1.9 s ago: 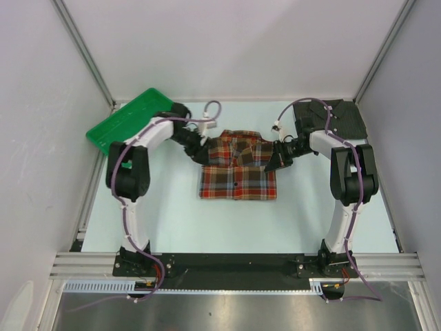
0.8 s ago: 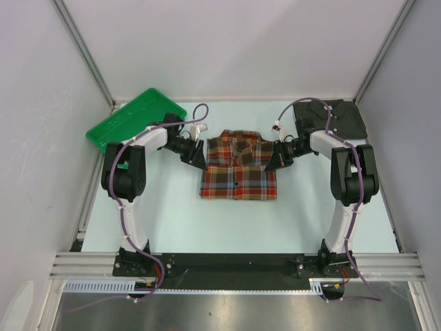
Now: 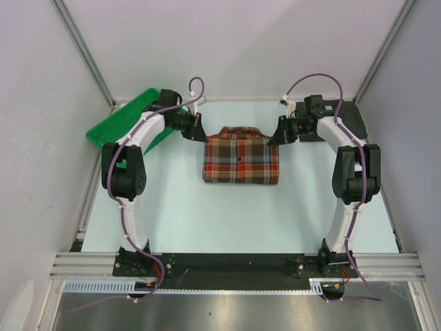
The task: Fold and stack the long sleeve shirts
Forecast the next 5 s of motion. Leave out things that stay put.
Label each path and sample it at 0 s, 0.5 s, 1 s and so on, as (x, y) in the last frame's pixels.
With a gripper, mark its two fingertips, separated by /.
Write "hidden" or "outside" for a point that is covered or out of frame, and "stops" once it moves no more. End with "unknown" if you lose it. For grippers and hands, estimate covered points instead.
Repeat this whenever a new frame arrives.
red plaid shirt: (241, 157) (241, 154) (241, 152) (241, 159) (240, 169) (239, 179) (238, 181) (238, 181) (238, 181) (238, 172) (238, 169)
robot's left gripper: (208, 141)/(208, 141) (210, 130)/(210, 130) (205, 137)/(213, 138) (199, 165)/(208, 164) (208, 176)/(209, 176) (201, 201)/(202, 201) (195, 148)/(201, 151) (205, 151)/(211, 156) (209, 159)/(209, 159) (207, 145)/(207, 145) (208, 151)/(208, 151)
robot's right gripper: (269, 144)/(269, 144) (268, 134)/(268, 134) (263, 135)/(274, 136) (268, 159)/(278, 163) (268, 175)/(269, 175) (268, 196)/(274, 198) (278, 154)/(286, 154) (267, 160)/(274, 158) (270, 161)/(270, 161) (271, 145)/(271, 145) (267, 149)/(267, 149)

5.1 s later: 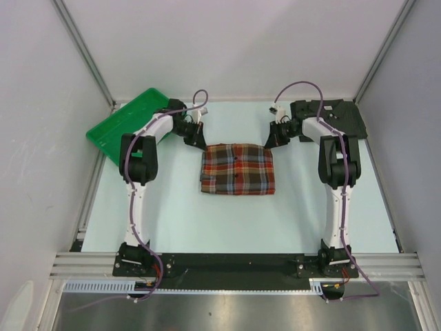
red plaid shirt: (238, 170) (238, 170) (238, 170) (238, 170) (238, 170) (238, 170) (238, 170) (238, 170) (240, 175) (241, 179) (242, 183)
robot's left gripper: (207, 150)/(207, 150) (199, 145)/(208, 151) (220, 198)/(228, 196) (201, 198)/(207, 191) (224, 156)/(231, 155) (207, 169)/(215, 163) (153, 128)/(168, 126) (139, 139)/(157, 137) (141, 145)/(159, 145) (201, 174)/(213, 175) (207, 165)/(216, 166)
robot's right gripper: (266, 148)/(266, 148) (266, 131)/(279, 130) (239, 189)/(248, 194) (262, 180)/(268, 190) (245, 145)/(251, 153) (250, 131)/(258, 136) (217, 154)/(222, 148) (204, 199)/(207, 194) (215, 204)/(215, 204) (281, 234)/(278, 222) (273, 197)/(277, 185)

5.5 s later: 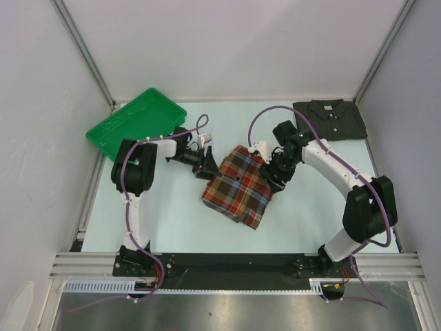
red plaid shirt: (243, 187) (244, 188) (244, 189) (244, 189) (244, 189) (232, 173) (203, 136) (213, 156) (216, 164) (218, 168) (225, 176)
robot's left gripper: (216, 180)/(222, 176) (207, 176)/(217, 173) (208, 179)/(219, 178) (216, 178)/(225, 175) (224, 170)/(230, 168) (223, 171)/(223, 171) (199, 121)/(199, 121) (227, 166)/(227, 166) (245, 179)/(254, 196) (192, 152)/(208, 164) (174, 162)/(192, 171)
robot's right gripper: (273, 192)/(279, 181) (267, 188)/(272, 179) (252, 188)/(256, 183) (252, 188)/(256, 183) (252, 188)/(256, 183) (254, 183)/(260, 177) (269, 165)/(280, 161) (277, 167)/(284, 179) (274, 180)/(280, 194) (241, 178)/(249, 192) (242, 187)/(242, 187)

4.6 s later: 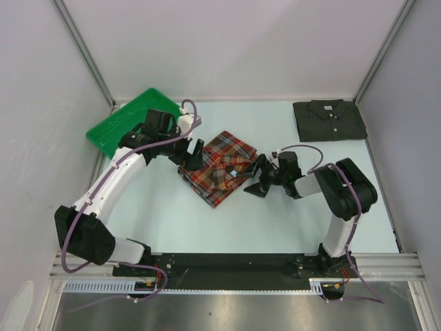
red plaid shirt: (218, 168) (226, 177) (245, 185) (248, 196) (248, 197) (248, 194) stops
robot's left gripper: (188, 155)/(204, 166) (173, 164)/(191, 173) (185, 173)/(199, 180) (178, 169)/(191, 169) (177, 172)/(188, 170) (196, 165)/(205, 171) (206, 176)/(213, 184) (207, 180)/(214, 189) (209, 181)/(215, 189) (212, 184)/(212, 184) (211, 179)/(214, 182)
robot's right gripper: (237, 175)/(244, 188) (247, 188)/(247, 188) (271, 183)/(271, 183) (258, 177)/(258, 177) (244, 169)/(238, 159) (265, 154)/(268, 148) (267, 165)/(270, 163) (269, 176)/(274, 173) (275, 173)/(280, 171) (279, 175)/(279, 175) (279, 172)/(279, 172)

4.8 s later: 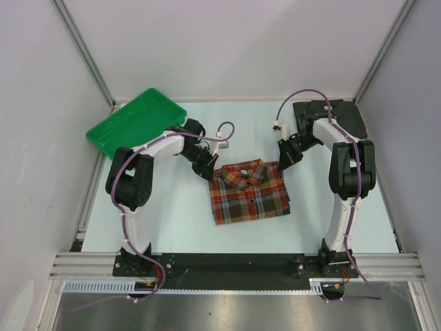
robot's left gripper: (213, 181)/(213, 181) (208, 172)/(214, 179) (264, 196)/(263, 209) (277, 214)/(275, 227) (236, 212)/(238, 219) (220, 217)/(225, 218) (220, 208)/(224, 216) (219, 211)/(223, 219) (222, 215)/(227, 223) (246, 196)/(247, 211) (279, 210)/(277, 222)
robot's right gripper: (279, 171)/(279, 171) (285, 175)/(289, 175) (297, 180)/(303, 186) (298, 188)/(300, 192) (275, 202)/(276, 204) (279, 203)/(281, 206) (264, 195)/(270, 202) (267, 208)/(276, 219) (265, 203)/(273, 214) (276, 183)/(284, 193) (294, 184)/(302, 200)

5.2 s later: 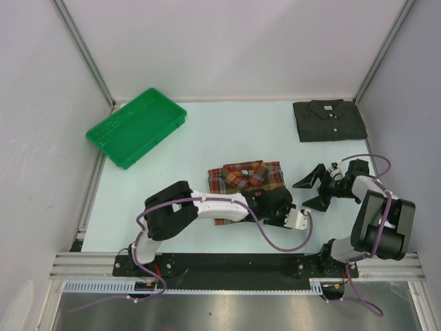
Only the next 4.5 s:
red plaid shirt: (249, 192) (249, 192) (248, 191) (248, 191) (272, 145) (298, 115) (299, 111) (305, 105) (309, 101) (319, 101)
robot's left gripper: (281, 212)/(280, 220) (278, 208)/(278, 208) (279, 207)/(279, 207) (274, 199)/(275, 207) (243, 175)/(249, 195) (230, 180)/(237, 198) (227, 175)/(235, 194) (225, 173)/(232, 192) (224, 175)/(231, 193) (221, 174)/(228, 192)
robot's right gripper: (294, 186)/(302, 202) (285, 189)/(294, 205) (275, 181)/(281, 196) (271, 181)/(271, 181) (283, 125)/(283, 125) (309, 95)/(309, 95) (308, 91)/(308, 91) (311, 87)/(311, 87) (318, 82)/(318, 82) (333, 82)/(333, 82)

